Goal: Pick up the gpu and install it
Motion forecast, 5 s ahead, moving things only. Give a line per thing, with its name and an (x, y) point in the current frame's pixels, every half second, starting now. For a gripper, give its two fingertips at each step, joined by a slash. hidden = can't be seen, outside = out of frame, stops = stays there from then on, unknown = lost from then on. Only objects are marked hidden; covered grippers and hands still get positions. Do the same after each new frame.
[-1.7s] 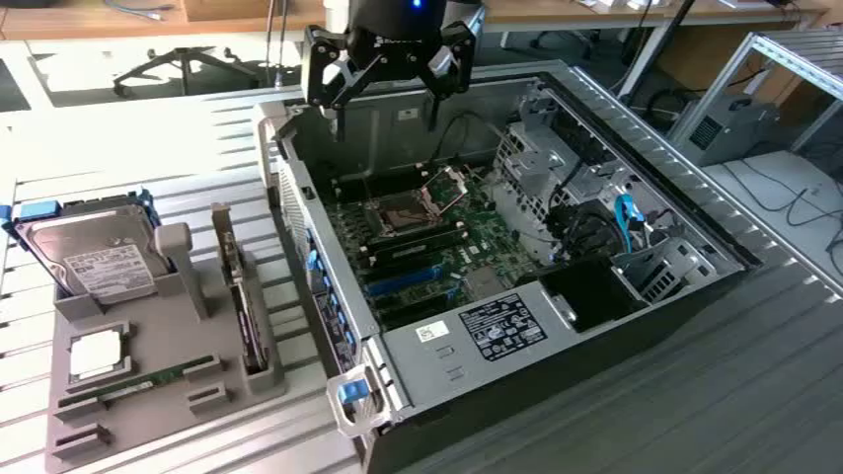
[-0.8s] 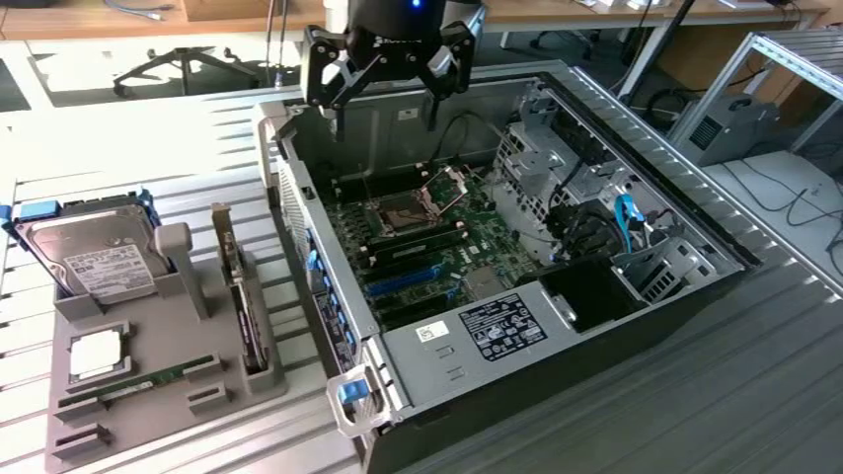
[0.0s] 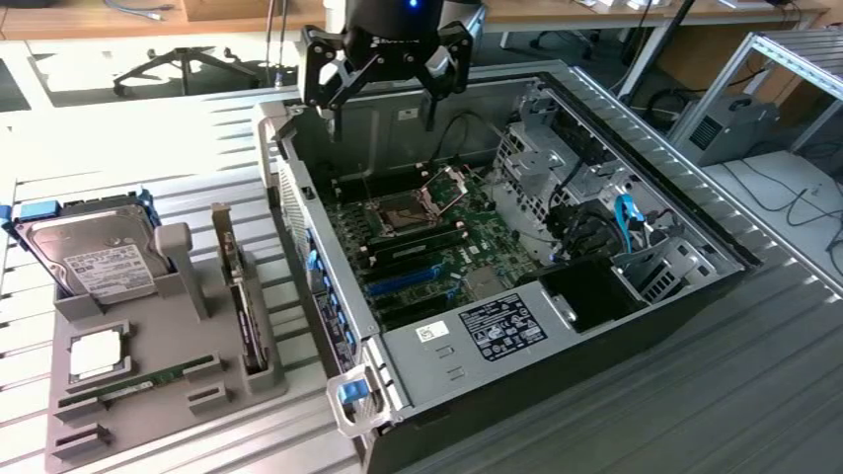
gripper: (421, 126)/(341, 136) (420, 126)/(339, 136) (418, 126)/(337, 136) (416, 127)/(335, 137) (415, 127)/(334, 137) (413, 127)/(331, 137) (409, 128)/(327, 138) (406, 128)/(323, 139) (403, 129)/(319, 139) (400, 129)/(316, 140) (395, 130)/(311, 141)

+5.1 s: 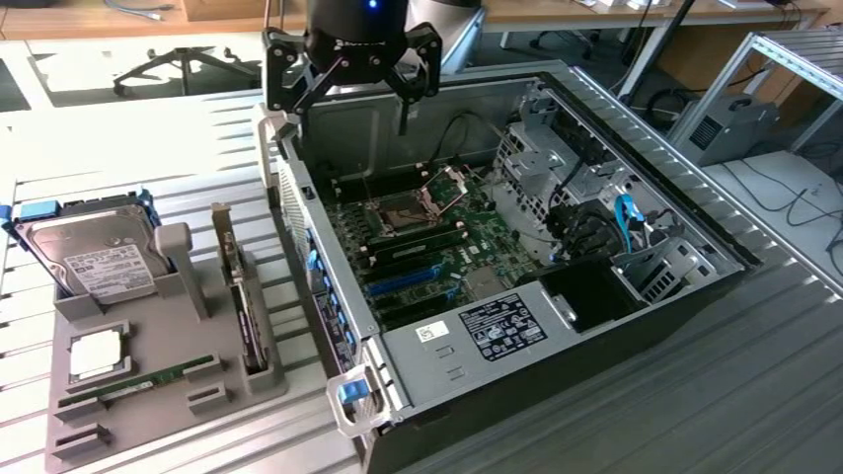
gripper: (395, 130)/(310, 141) (390, 131)/(304, 142) (385, 132)/(299, 142) (380, 133)/(293, 143) (374, 133)/(286, 144) (367, 135)/(278, 146) (361, 136)/(272, 147) (355, 137)/(264, 148) (348, 138)/(257, 149) (342, 139)/(250, 150) (333, 140)/(239, 152)

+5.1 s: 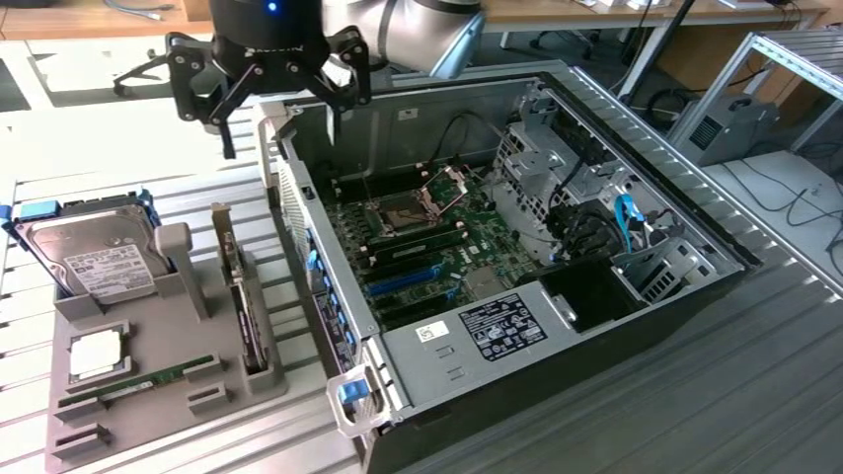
gripper: (332, 140)/(238, 152) (323, 142)/(227, 154) (314, 143)/(218, 155) (306, 144)/(207, 157) (298, 146)/(198, 158) (289, 147)/(188, 160) (280, 148)/(177, 162) (270, 150)/(165, 164) (260, 152)/(154, 165) (251, 153)/(144, 167) (241, 155)/(132, 169)

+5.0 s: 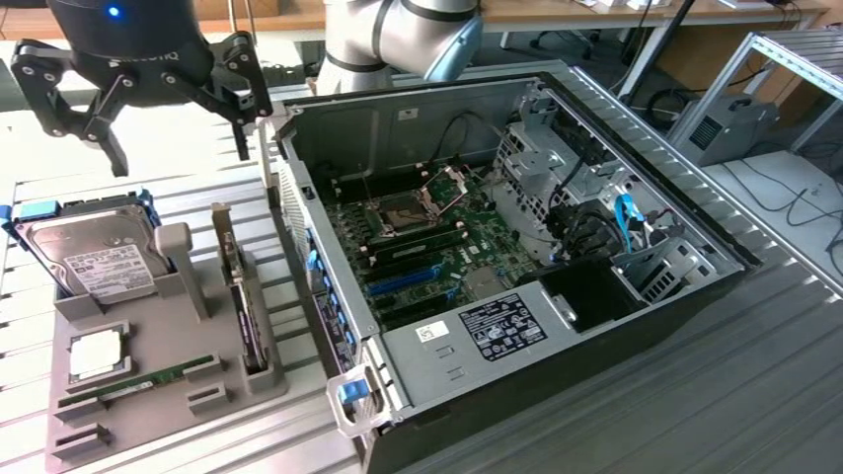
gripper: (241, 155)/(132, 169) (229, 156)/(118, 171) (227, 157)/(115, 172) (227, 157)/(115, 172) (227, 157)/(115, 172) (221, 161)/(126, 174) (211, 167)/(140, 176) (197, 171)/(157, 177) (183, 174)/(172, 176) stops

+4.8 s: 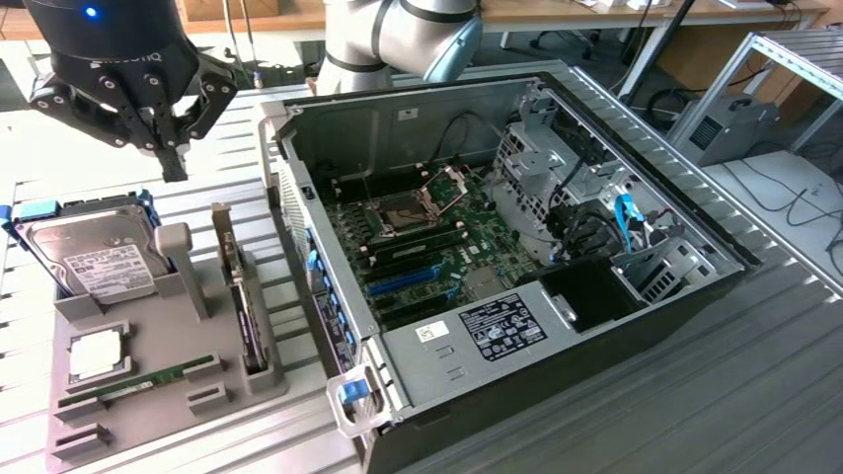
gripper: (178, 175)/(177, 175) (178, 175)/(178, 175) (180, 179)/(179, 179) (181, 183)/(180, 183) (182, 185)/(181, 185) (183, 190)/(182, 190) (185, 195)/(185, 195) (192, 198)/(191, 199) (197, 202)/(196, 202) (201, 207)/(201, 207) (205, 211)/(205, 212)

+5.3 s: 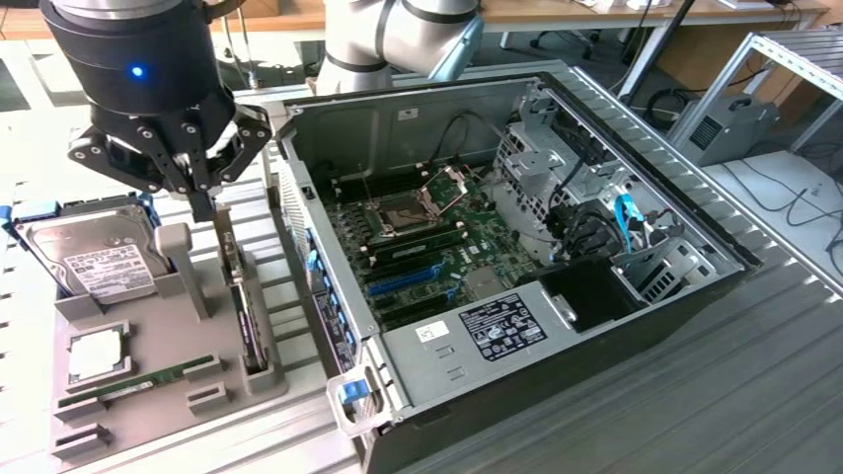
gripper: (208, 214)/(207, 214) (212, 218)/(211, 218) (217, 224)/(216, 224) (220, 229)/(219, 229) (225, 234)/(224, 234) (228, 241)/(227, 241) (230, 247)/(230, 247) (233, 255)/(232, 255) (235, 262)/(234, 263) (237, 270)/(236, 270) (237, 271)/(236, 272)

